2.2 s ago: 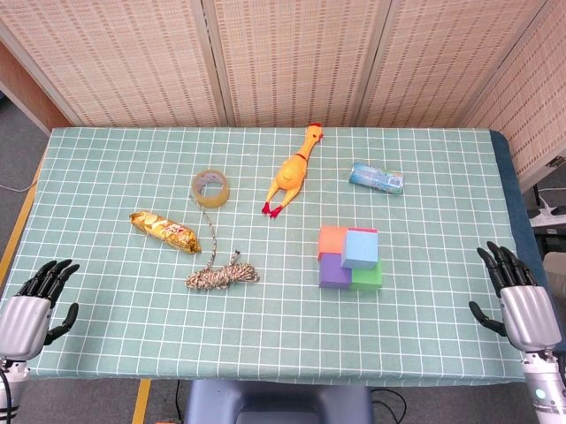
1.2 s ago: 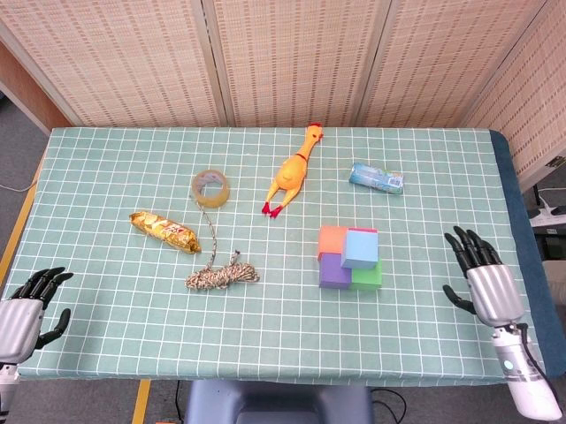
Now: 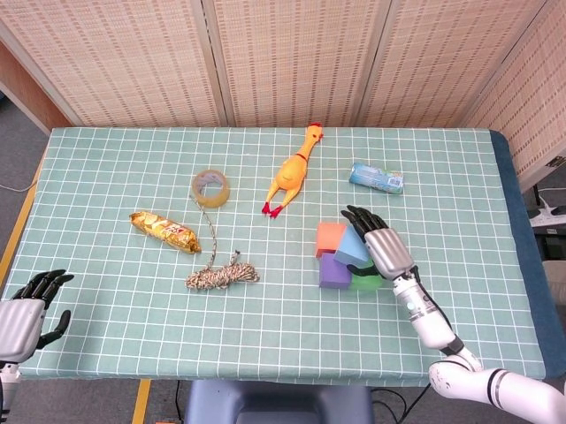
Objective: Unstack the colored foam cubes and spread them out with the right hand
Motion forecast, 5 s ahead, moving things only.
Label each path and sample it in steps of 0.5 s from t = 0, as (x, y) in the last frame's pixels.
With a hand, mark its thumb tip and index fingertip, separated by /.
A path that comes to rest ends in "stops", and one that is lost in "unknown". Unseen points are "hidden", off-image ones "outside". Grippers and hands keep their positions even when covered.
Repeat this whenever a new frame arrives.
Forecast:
light blue foam cube: (354, 248) (355, 253) (408, 253) (446, 259) (452, 261) stops
green foam cube: (366, 273) (366, 273) (366, 273) (366, 273) (366, 273) (366, 273) (366, 273) (359, 274) (354, 276) stops
red foam cube: (362, 244) (362, 244) (362, 244) (362, 244) (362, 244) (362, 244) (362, 244) (349, 243) (336, 243) stops
orange foam cube: (331, 240) (332, 240) (332, 240) (332, 240) (332, 240) (332, 240) (332, 240) (321, 238) (310, 234) stops
purple foam cube: (335, 270) (335, 272) (335, 272) (335, 272) (335, 272) (335, 272) (335, 272) (328, 274) (324, 274) stops
right robot hand: (348, 267)/(342, 211) (345, 264)/(341, 234) (399, 264)/(396, 235) (433, 272)/(432, 235) (425, 279)/(421, 237) (403, 281)/(399, 262) (390, 270)/(385, 254) (374, 270)/(365, 252) (367, 291)/(351, 252) (368, 292)/(354, 248) (369, 295)/(357, 249)

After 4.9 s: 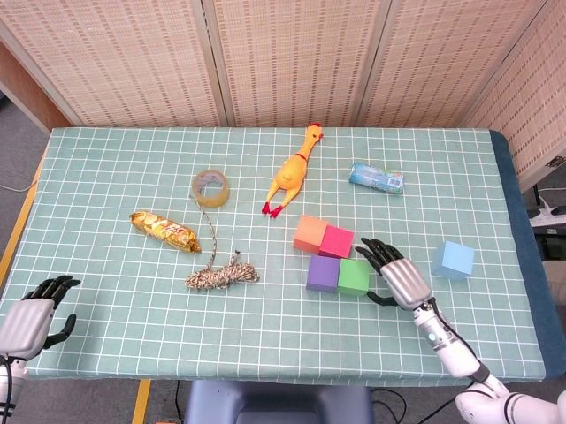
green foam cube: (354, 277) (354, 277) (354, 278) (354, 282) (376, 293) (401, 307) stops
right robot hand: (369, 293)/(356, 248) (371, 299)/(360, 250) (361, 298)/(351, 255) (357, 301)/(347, 263) (377, 311)/(369, 274) (405, 327)/(391, 284) (394, 316)/(380, 263) (365, 282)/(359, 233) (346, 274)/(339, 231) (336, 266)/(328, 229) (335, 257)/(329, 226)

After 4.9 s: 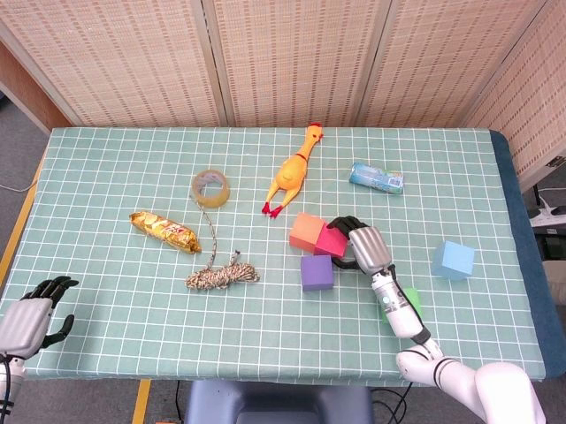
red foam cube: (332, 242) (335, 244) (335, 244) (333, 244) (332, 242) (349, 235) (400, 220) (398, 235) stops
right robot hand: (333, 259)/(327, 226) (348, 242)/(340, 223) (352, 257)/(348, 217) (342, 268)/(339, 225) (339, 261)/(337, 225) (356, 254)/(355, 219) (405, 241)/(409, 204) (406, 254)/(405, 217) (381, 265)/(378, 216) (345, 292)/(332, 242) (322, 295)/(308, 254)

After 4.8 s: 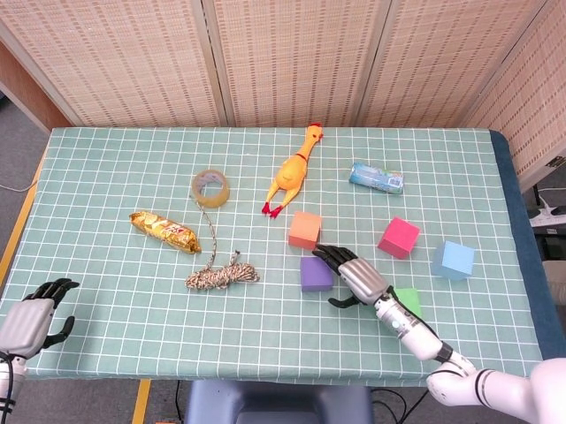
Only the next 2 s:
purple foam cube: (317, 274) (317, 274) (323, 278) (337, 311) (334, 313)
right robot hand: (329, 299)/(313, 252) (311, 288)/(300, 256) (316, 292)/(309, 264) (333, 325)/(321, 299) (348, 331)/(327, 285)

